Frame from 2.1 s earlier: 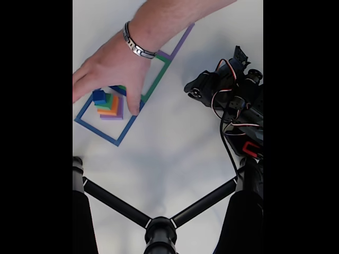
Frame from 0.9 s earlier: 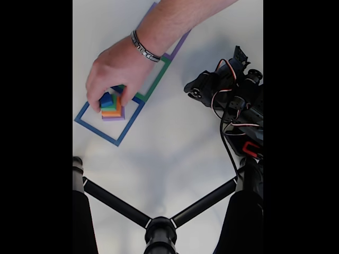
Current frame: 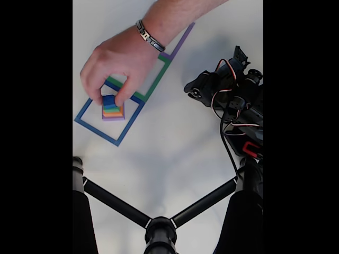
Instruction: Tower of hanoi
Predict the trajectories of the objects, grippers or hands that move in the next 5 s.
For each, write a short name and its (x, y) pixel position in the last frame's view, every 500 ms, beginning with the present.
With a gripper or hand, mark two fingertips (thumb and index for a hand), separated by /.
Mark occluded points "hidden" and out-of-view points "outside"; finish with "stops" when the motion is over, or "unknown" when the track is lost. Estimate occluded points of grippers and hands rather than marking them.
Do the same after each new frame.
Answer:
small blue cube: (109, 102) (109, 102) (110, 88) (132, 51) (154, 24) (166, 9) stops
green block: (111, 104) (111, 104) (111, 92) (132, 56) (154, 29) (166, 15) stops
orange block: (112, 107) (112, 107) (112, 96) (133, 60) (154, 35) (166, 21) stops
large purple block: (113, 109) (113, 109) (112, 99) (132, 65) (153, 39) (165, 26) stops
black robot gripper: (185, 89)/(188, 88) (185, 89)/(188, 88) (185, 89)/(188, 88) (185, 89)/(188, 88) (185, 89)/(188, 88) (185, 89)/(188, 88) (185, 89)/(188, 88) (185, 89)/(188, 88) (184, 87)/(186, 85) (189, 71)/(193, 69) (205, 43)/(210, 40)
human hand: (118, 104)/(100, 104) (130, 105)/(95, 108) (128, 100)/(98, 97) (150, 63)/(125, 55) (176, 32)/(155, 19) (191, 16)/(171, 0) outside outside outside outside outside

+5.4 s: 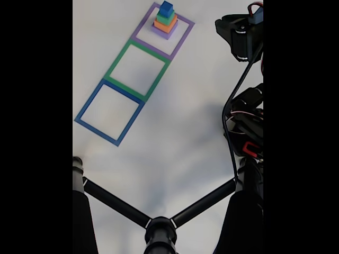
black robot gripper: (216, 22)/(222, 19) (206, 17)/(219, 11) (186, 21)/(207, 12) (169, 21)/(192, 9) (159, 20)/(182, 7) (155, 13)/(177, 1) (150, 12)/(172, 0) (154, 10)/(171, 1) (158, 10)/(171, 2) (163, 8)/(174, 1) (168, 5)/(177, 0)

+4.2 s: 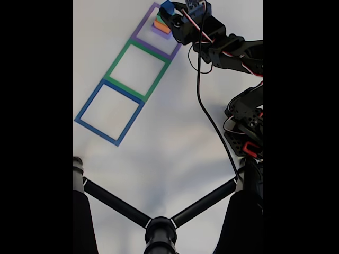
small blue cube: (168, 7) hidden hidden (188, 39) (163, 52) (155, 62) (152, 69) (145, 69) stops
black robot gripper: (160, 10)/(172, 2) (165, 7)/(175, 1) (169, 4)/(179, 0) (182, 46)/(193, 34) (158, 58)/(168, 47) (149, 67)/(158, 55) (146, 73)/(154, 62) (140, 73)/(147, 63) (135, 77)/(145, 63) (139, 65)/(149, 52) (172, 38)/(180, 30)

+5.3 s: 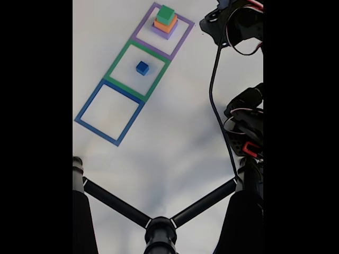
black robot gripper: (200, 23)/(208, 16) (189, 30)/(207, 19) (170, 29)/(196, 15) (160, 32)/(189, 15) (152, 32)/(180, 13) (147, 30)/(176, 10) (144, 27)/(173, 7) (145, 26)/(173, 8) (148, 24)/(172, 8) (151, 20)/(171, 6) (154, 16)/(170, 5)

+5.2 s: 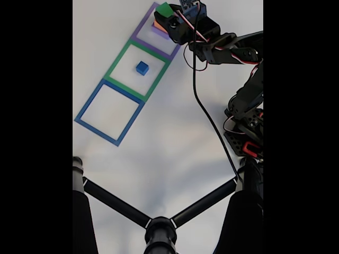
green block: (165, 11) (160, 7) (156, 3) (145, 35) (134, 67) (122, 98) (110, 107) (111, 110) stops
black robot gripper: (155, 14)/(170, 5) (152, 11)/(166, 2) (149, 8)/(162, 0) (138, 42)/(148, 30) (127, 75)/(135, 59) (116, 108)/(121, 89) (103, 116)/(107, 98) (105, 118)/(109, 102) (101, 115)/(105, 97) (97, 111)/(101, 92) (120, 95)/(124, 79)

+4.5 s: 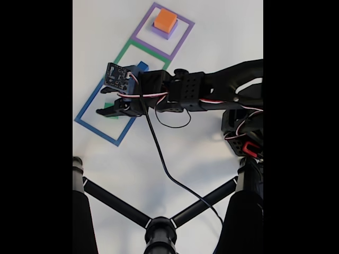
black robot gripper: (97, 111)/(101, 92) (120, 95)/(124, 79) (142, 80)/(148, 66) (151, 73)/(159, 58) (140, 80)/(154, 59) (137, 81)/(153, 60) (137, 78)/(150, 60) (138, 75)/(148, 61) (139, 69)/(147, 59) (138, 69)/(145, 58) (137, 72)/(145, 59)

